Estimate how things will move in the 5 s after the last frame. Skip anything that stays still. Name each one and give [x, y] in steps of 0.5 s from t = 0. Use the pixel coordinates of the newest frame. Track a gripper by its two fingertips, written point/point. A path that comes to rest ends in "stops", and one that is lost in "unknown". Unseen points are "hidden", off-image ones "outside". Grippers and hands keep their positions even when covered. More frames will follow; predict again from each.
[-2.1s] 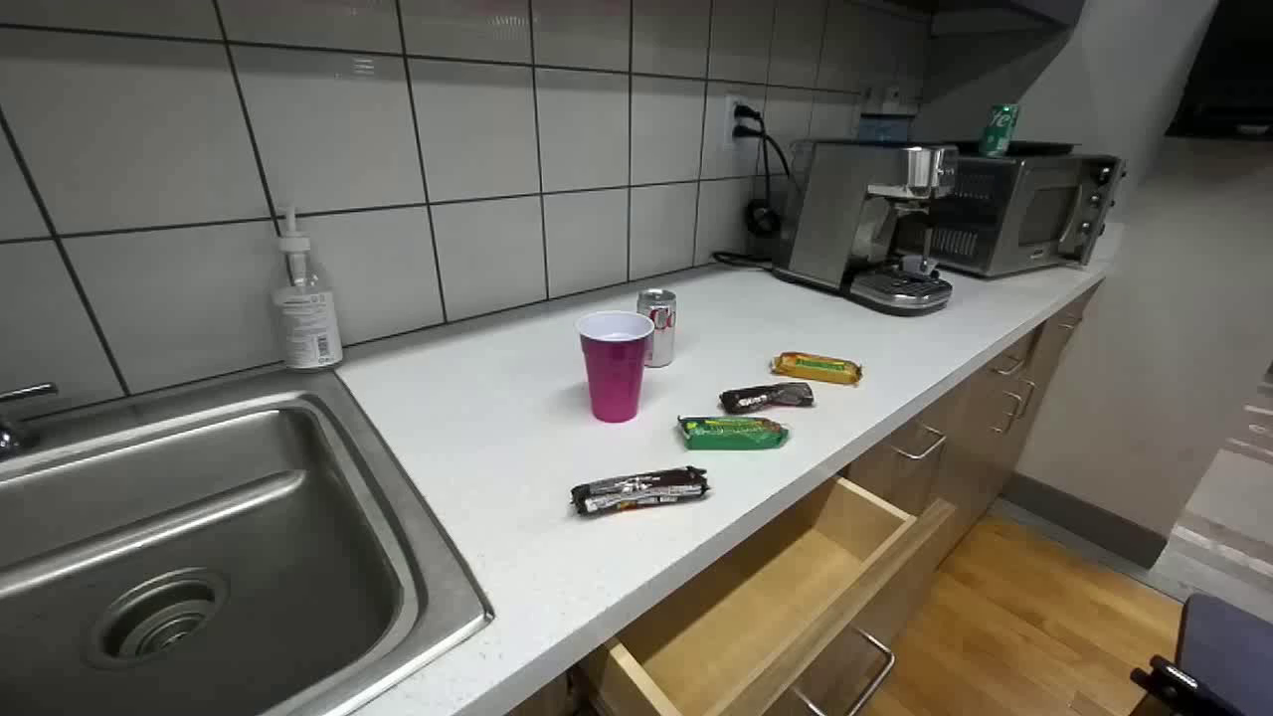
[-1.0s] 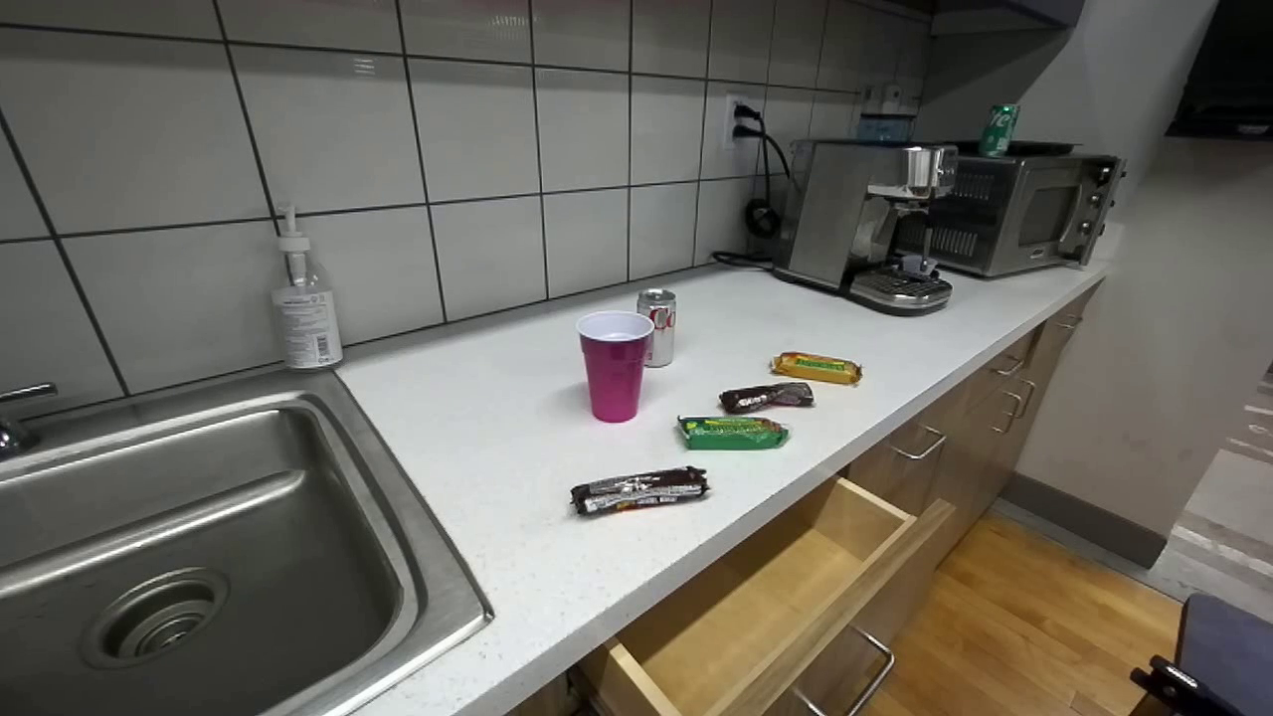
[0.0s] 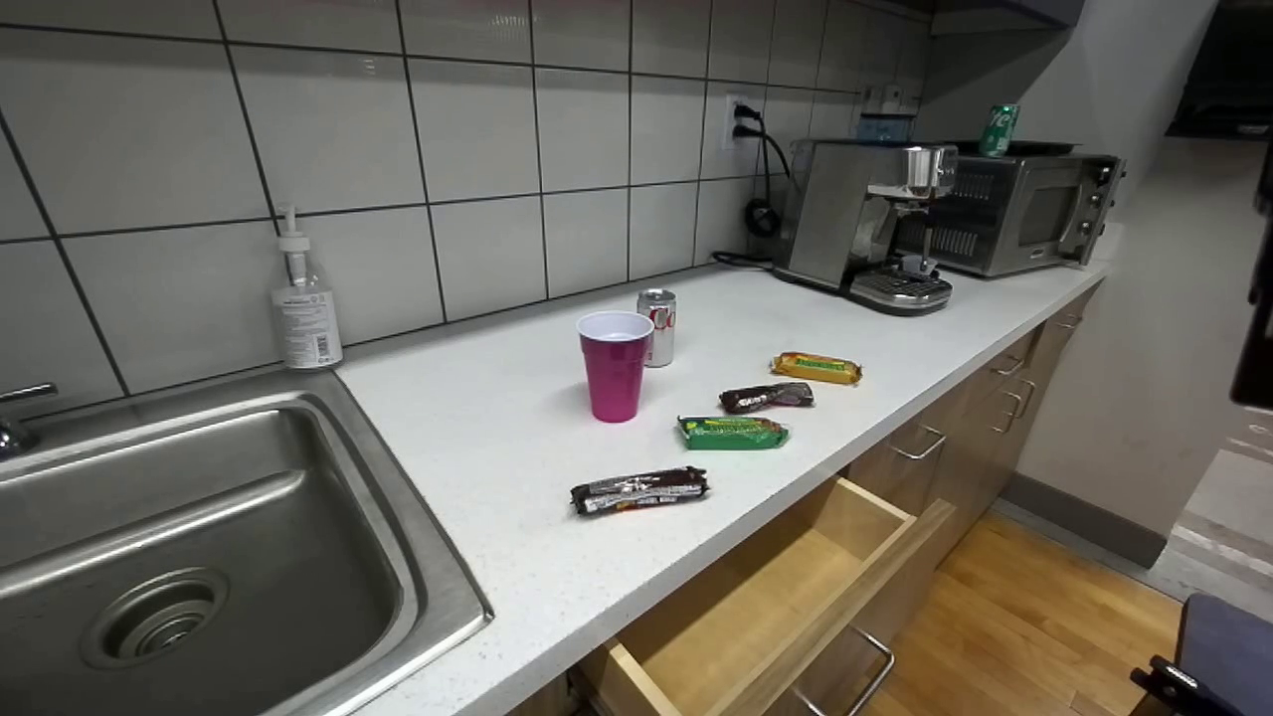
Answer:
gripper: [1269, 301]/outside [1215, 380]/[1191, 476] [1131, 431]/[1087, 517] [1042, 447]/[992, 524] [976, 475]/[926, 545] [921, 505]/[870, 568] [875, 522]/[825, 581] [836, 535]/[788, 592] [812, 549]/[765, 606] [810, 566]/[764, 626] [828, 585]/[780, 646]

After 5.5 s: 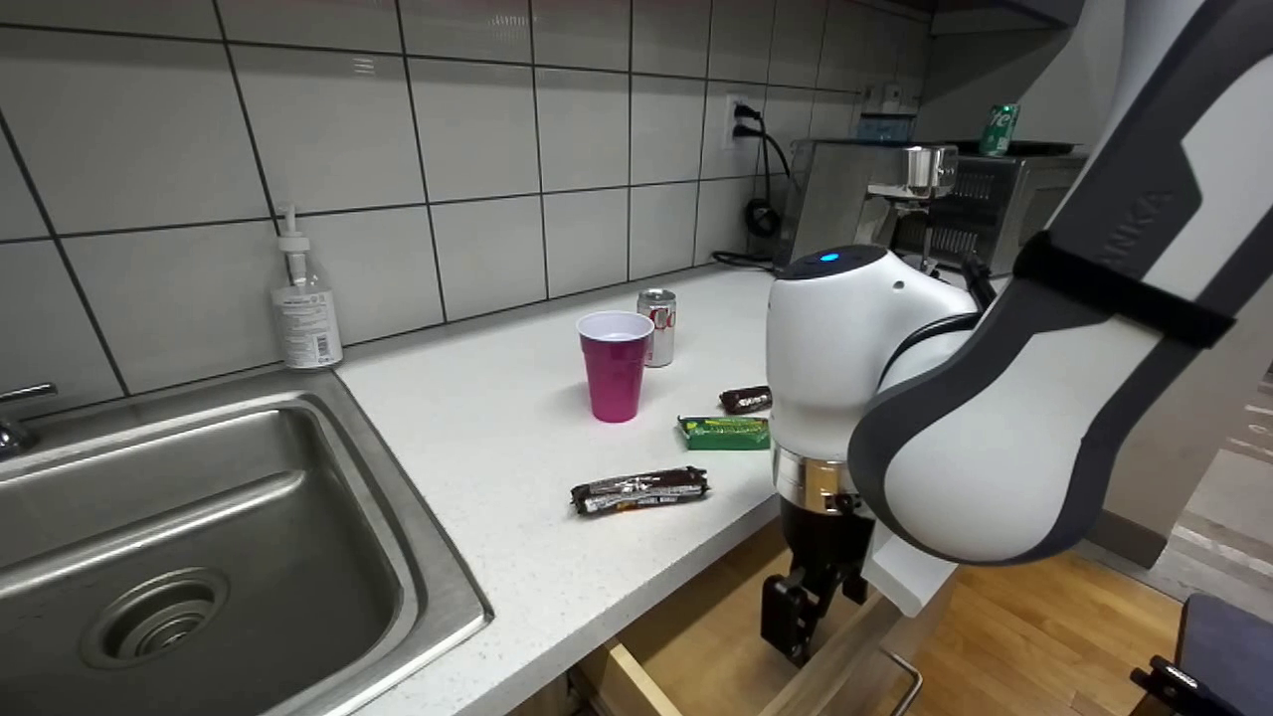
wooden drawer: [734, 585] [766, 603] [798, 621] [820, 632] stops
gripper: [849, 599]/[801, 662] [902, 633]/[856, 705] [965, 662]/outside [998, 676]/outside [995, 644]/outside [938, 535]/[885, 599] [891, 464]/[844, 522] [843, 428]/[814, 485] [787, 427]/[775, 485] [722, 432]/[716, 492] [672, 439]/[671, 497]

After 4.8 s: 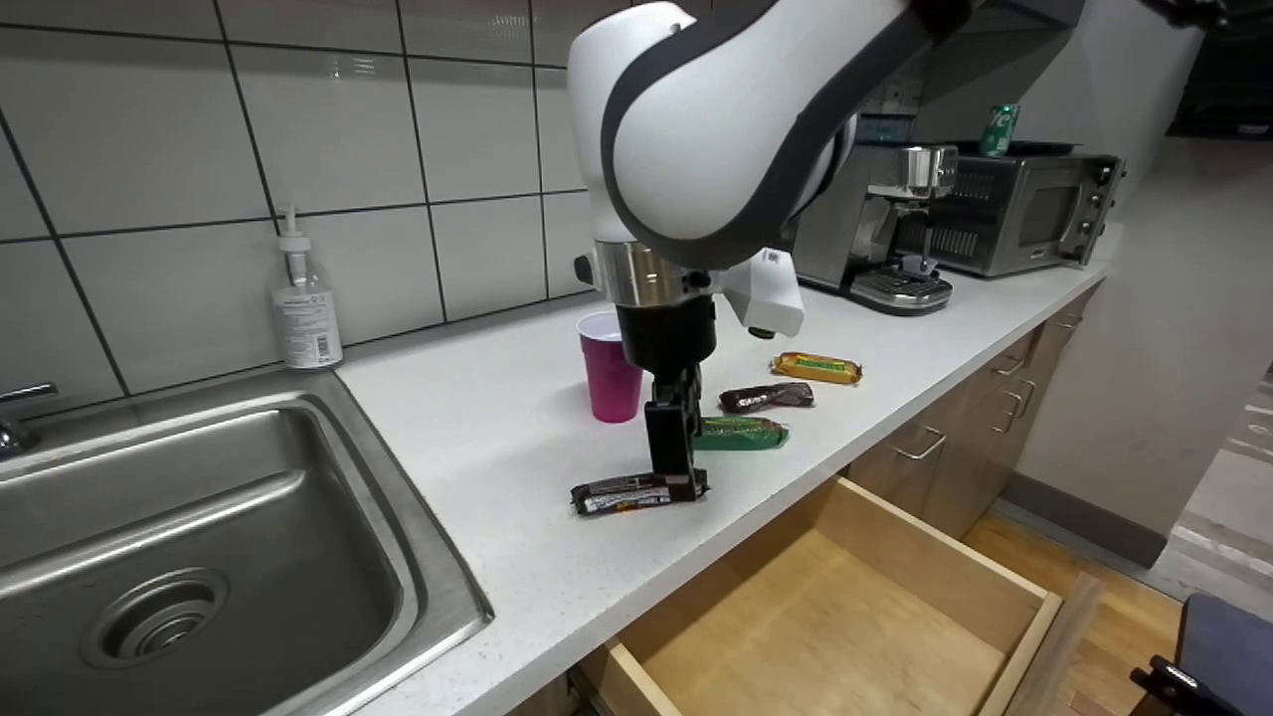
long dark brown snack bar: [639, 491] [639, 491] [639, 491] [639, 490] [641, 474] [660, 455] [741, 488] [849, 550] [868, 593] [887, 636] [888, 670]
gripper: [689, 436]/[687, 496] [653, 443]/[656, 502] [641, 457]/[648, 514] [638, 477]/[642, 511] [635, 480]/[636, 489] [654, 458]/[655, 467] [736, 492]/[740, 503] [845, 555]/[854, 568] [918, 626]/[931, 642] [910, 656]/[924, 672] [874, 670]/[887, 685]

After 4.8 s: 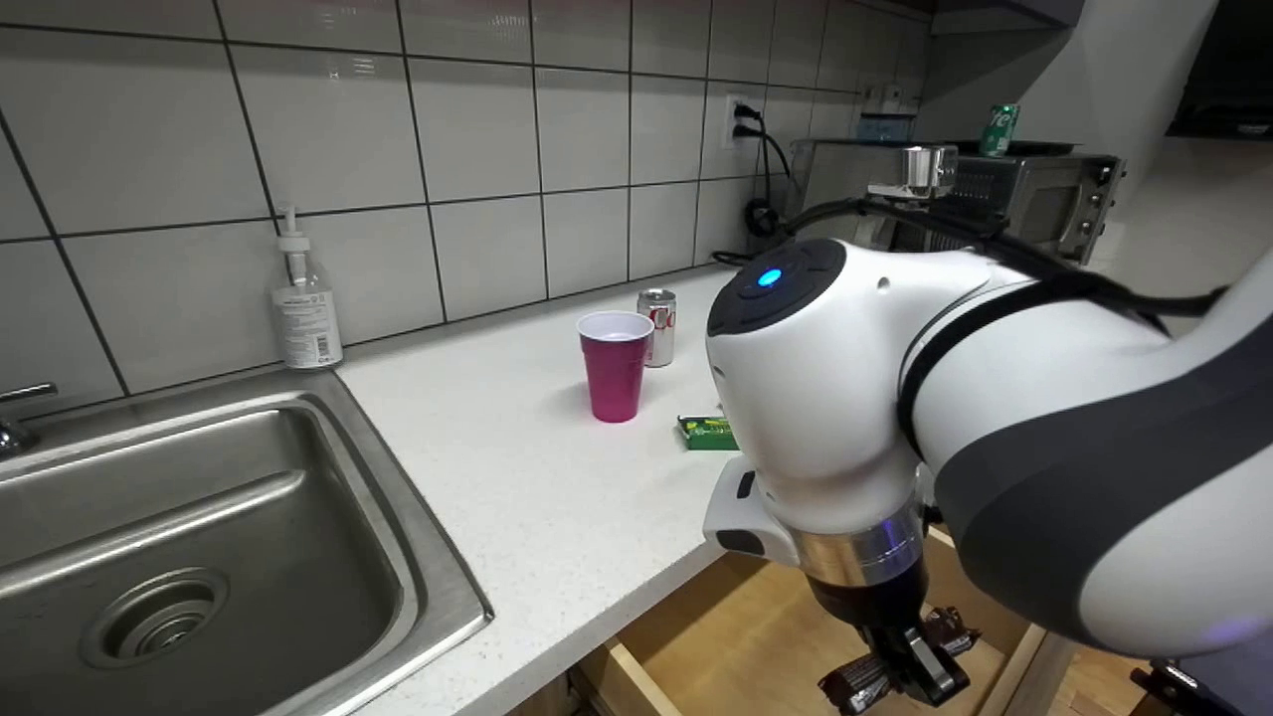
long dark brown snack bar: [899, 662] [872, 682] [857, 700] [851, 712] stops
gripper: [887, 664]/[901, 680] [860, 682]/[873, 697] [842, 701]/outside [825, 680]/outside [799, 597]/[859, 682] [796, 508]/[843, 583] [771, 428]/[801, 490] [758, 403]/[773, 455] [755, 401]/[763, 449] stops

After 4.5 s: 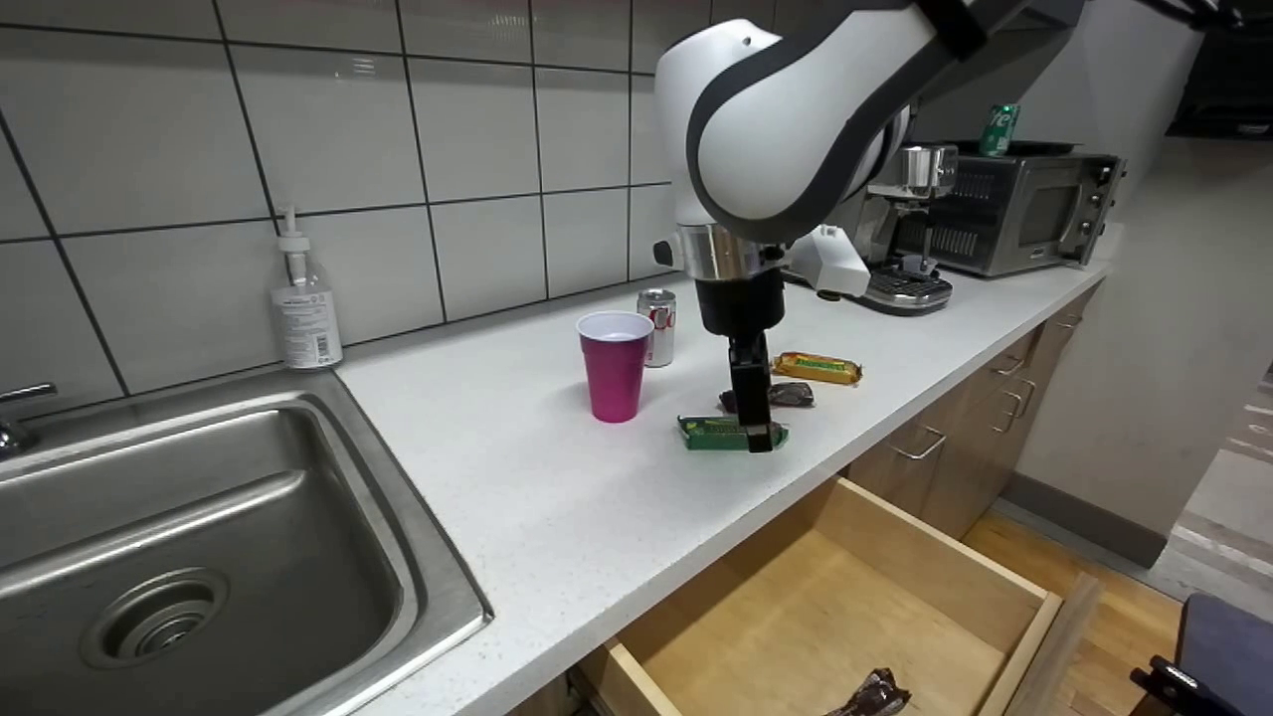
green granola bar: [732, 432] [732, 432] [732, 432] [732, 432] [732, 432] [732, 432] [733, 432] [736, 429] [751, 431] [800, 455] [851, 488]
gripper: [756, 401]/[763, 448] [752, 403]/[758, 450] [748, 405]/[752, 452] [739, 403]/[739, 447] [731, 405]/[730, 448] [726, 411]/[725, 452] [723, 430]/[722, 449] [721, 427]/[721, 446] [735, 425]/[735, 444] [778, 453]/[783, 476] [837, 482]/[849, 508]

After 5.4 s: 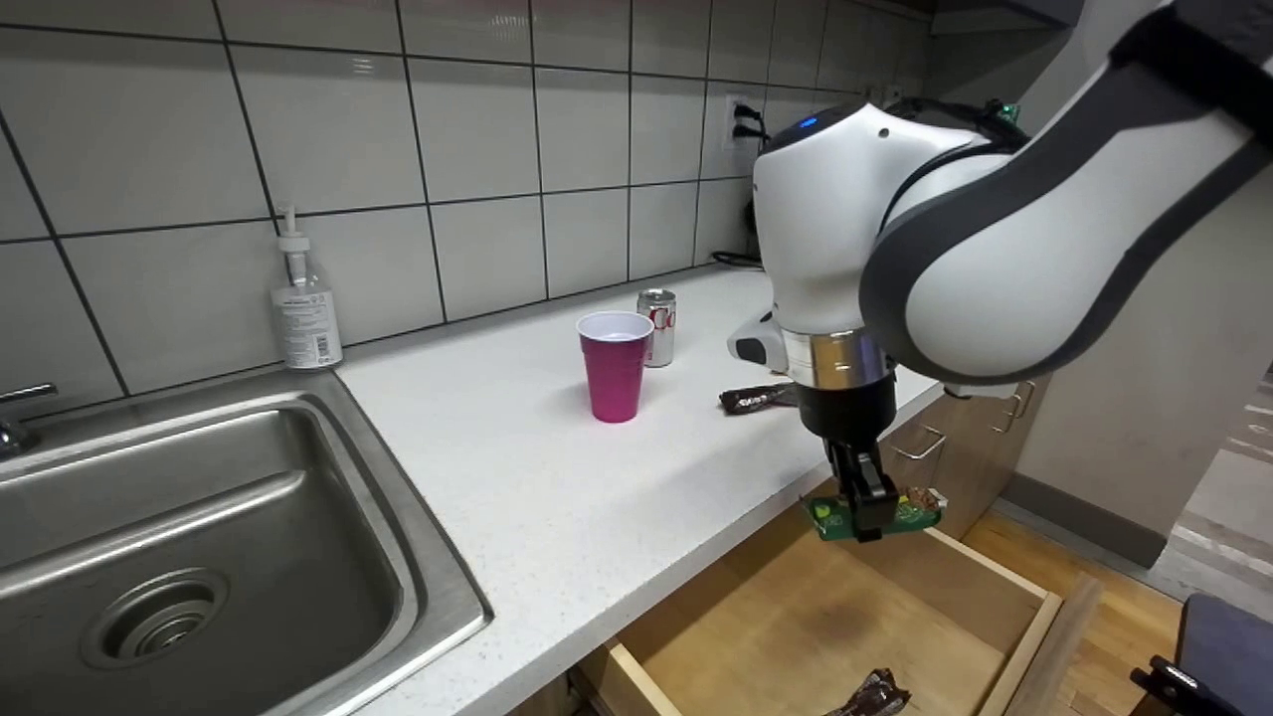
green granola bar: [875, 515] [869, 552] [869, 590] [866, 628] [865, 640] stops
gripper: [852, 506]/[867, 535] [846, 544]/[864, 576] [848, 585]/[866, 619] [856, 609]/[876, 648] [843, 570]/[880, 650] [835, 507]/[859, 581] [815, 438]/[825, 501] [786, 387]/[789, 441] [765, 373]/[769, 420] stops

